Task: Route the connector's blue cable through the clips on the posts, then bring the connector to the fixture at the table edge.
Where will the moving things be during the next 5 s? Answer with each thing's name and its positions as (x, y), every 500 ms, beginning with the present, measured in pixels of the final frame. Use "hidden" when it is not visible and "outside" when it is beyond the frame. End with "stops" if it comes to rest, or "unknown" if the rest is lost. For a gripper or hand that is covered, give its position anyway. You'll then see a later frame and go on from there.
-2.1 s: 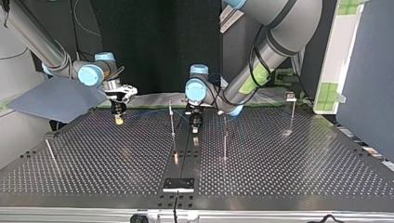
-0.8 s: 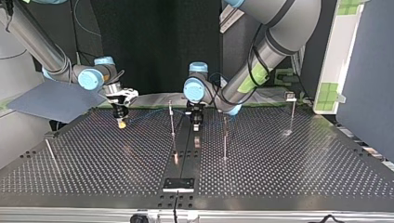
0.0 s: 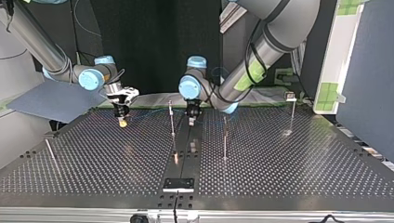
robot's left gripper: (193, 121) (188, 116) (184, 108) (182, 109) (177, 103) (174, 100) (173, 99) (181, 101) (194, 94) (201, 85) (208, 77)

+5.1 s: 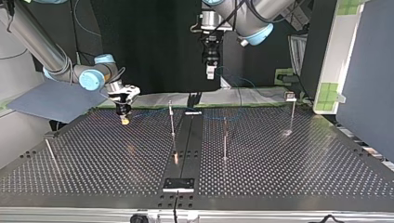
blue cable: (214, 118) (214, 118) (212, 118) (209, 118) (204, 118) (197, 117) (191, 115) (188, 114) (186, 113) (186, 115) (187, 117)
dark grey connector: (127, 122) (127, 122) (121, 123) (113, 127) (99, 131) (78, 129) (56, 131) (51, 129) (46, 118) (52, 120) (59, 122)
robot's left gripper: (210, 75) (220, 64) (232, 52) (232, 52) (227, 51) (227, 52) (227, 52) (230, 53) (231, 53) (232, 53) (234, 53)
robot's right gripper: (128, 119) (128, 119) (121, 120) (114, 125) (99, 129) (78, 126) (57, 129) (51, 128) (45, 119) (43, 122) (60, 122)

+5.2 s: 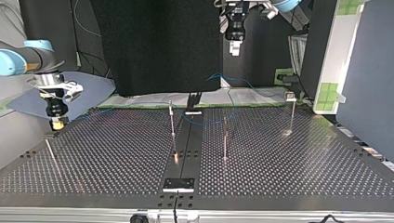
dark grey connector: (62, 123) (62, 123) (59, 125) (56, 127) (53, 128) (55, 130) stops
robot's right gripper: (61, 124) (61, 124) (51, 124) (47, 128) (54, 129) (56, 131) (55, 134) stops

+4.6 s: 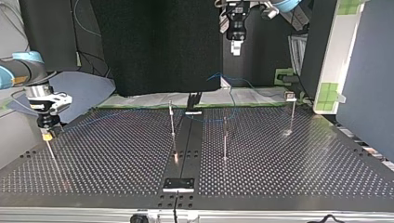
robot's right gripper: (53, 134) (53, 135) (53, 135) (50, 134) (48, 134) (45, 134) (39, 132) (36, 125) (36, 124) (49, 117) (61, 115)

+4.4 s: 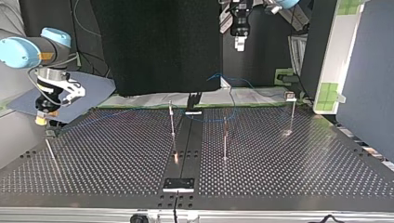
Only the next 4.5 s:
robot's left gripper: (239, 48) (239, 51) (228, 57) (229, 57) (229, 57) (236, 59) (241, 59) stops
robot's right gripper: (47, 118) (56, 116) (85, 110) (118, 106) (142, 98) (162, 90) (171, 86) stops

